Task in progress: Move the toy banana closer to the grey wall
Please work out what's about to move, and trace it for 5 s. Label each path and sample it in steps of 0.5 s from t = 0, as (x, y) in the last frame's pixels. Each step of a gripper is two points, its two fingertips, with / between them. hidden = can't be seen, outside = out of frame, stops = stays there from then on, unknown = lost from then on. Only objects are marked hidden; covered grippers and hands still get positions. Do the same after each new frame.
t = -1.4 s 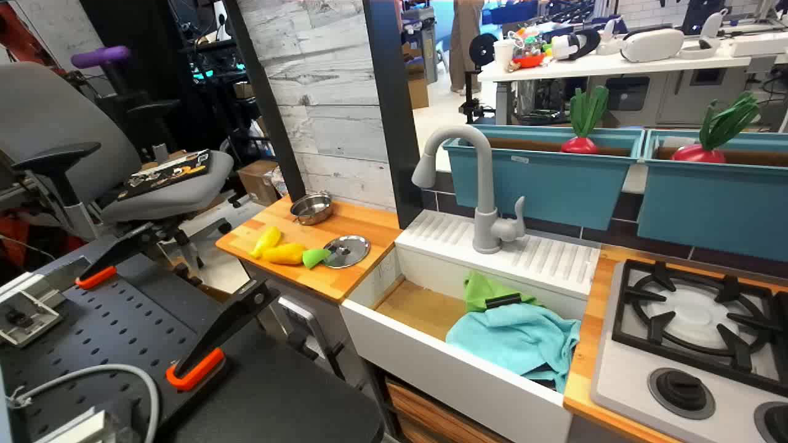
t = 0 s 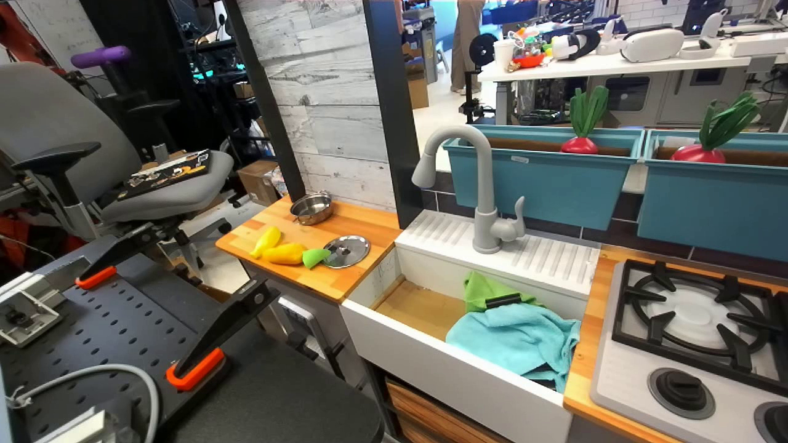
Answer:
yellow toy banana: (266, 241) (266, 241) (266, 241) (266, 241) (266, 241) (266, 241) (266, 241) (266, 241) (264, 240) (259, 232) (255, 224)
gripper: outside (176, 2)/(127, 4) (220, 118)/(175, 101) (257, 175)/(218, 158) (272, 189)/(235, 171) (275, 194)/(242, 174) (275, 229)/(244, 210) (274, 242)/(245, 226) (274, 240)/(262, 234) (276, 235)/(270, 232) (258, 235)/(253, 233)

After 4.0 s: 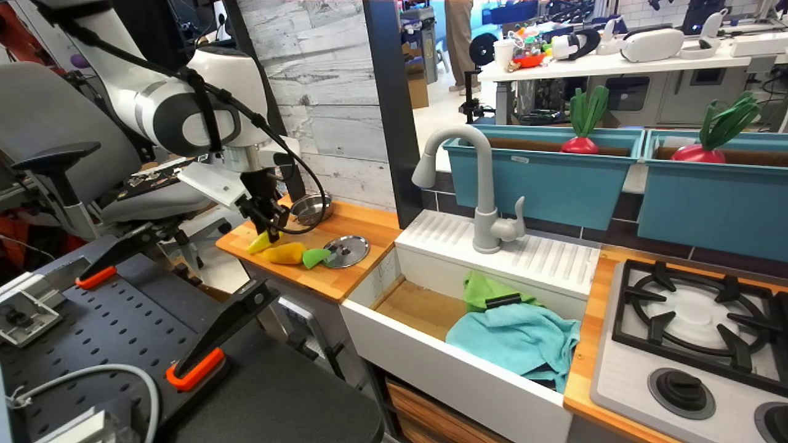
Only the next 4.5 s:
yellow toy banana: (264, 240) (259, 232) (255, 224) (274, 205) (308, 181) (333, 199) (354, 216) stops
gripper: (274, 240)/(262, 234) (276, 235)/(270, 232) (258, 235)/(253, 233) (276, 191)/(272, 188) (312, 183)/(309, 179) (340, 202)/(337, 197) (359, 218)/(357, 213) (363, 225)/(359, 215) (360, 227)/(349, 201) (323, 218)/(308, 190)

